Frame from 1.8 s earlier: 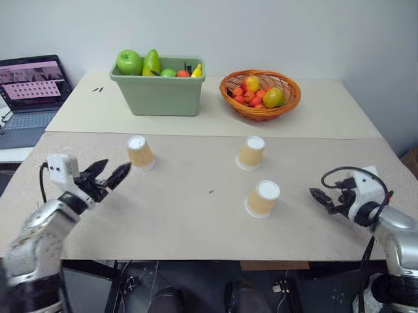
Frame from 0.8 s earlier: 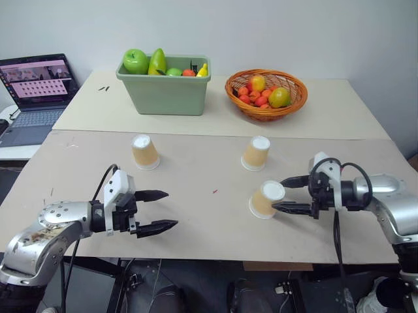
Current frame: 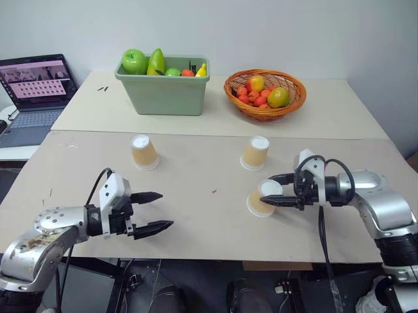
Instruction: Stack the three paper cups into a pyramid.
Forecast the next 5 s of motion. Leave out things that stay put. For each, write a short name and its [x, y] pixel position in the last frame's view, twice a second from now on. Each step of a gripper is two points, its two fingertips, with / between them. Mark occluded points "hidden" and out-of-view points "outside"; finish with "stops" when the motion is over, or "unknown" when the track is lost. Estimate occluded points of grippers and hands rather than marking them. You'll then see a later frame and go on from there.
tan paper cup: [265, 199] [220, 181] [207, 190] [206, 193] stops
tan paper cup: [255, 153] [255, 153] [255, 153] [255, 153] [255, 153] [255, 153] [255, 153] [256, 149] [256, 168] [244, 187] [237, 192]
left gripper: [174, 222]/[163, 196] [179, 213]/[167, 188] [182, 214]/[170, 189] [183, 214]/[171, 189] [182, 214]/[169, 190] [182, 213]/[169, 189] stops
right gripper: [259, 199]/[267, 179] [216, 183]/[222, 159] [209, 190]/[212, 164] [226, 189]/[229, 164] [265, 177]/[282, 165] [251, 158]/[270, 147] [246, 148]/[265, 139] [246, 143]/[264, 135] [249, 166]/[262, 151] [238, 189]/[247, 168] [228, 189]/[236, 167]

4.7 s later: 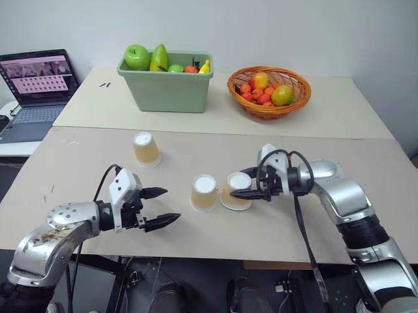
tan paper cup: [145, 151] [145, 151] [145, 151] [145, 151] [146, 150] [150, 149] [153, 149] [196, 129] [220, 146] [229, 161] [231, 167]
left gripper: [181, 214]/[168, 190] [179, 210]/[165, 187] [178, 206]/[162, 184] [161, 171]/[139, 158] [160, 153]/[138, 143] [164, 147]/[144, 139] [168, 142]/[150, 135] [214, 124]/[205, 108] [239, 146]/[232, 126] [248, 163]/[238, 142] [250, 170]/[246, 147]
right gripper: [230, 194]/[238, 172] [227, 187]/[234, 163] [225, 179]/[231, 154] [237, 171]/[247, 146] [246, 175]/[258, 151] [250, 178]/[264, 154] [255, 181]/[270, 157] [256, 182]/[271, 160] [261, 184]/[278, 162] [264, 185]/[281, 165] [264, 184]/[282, 163]

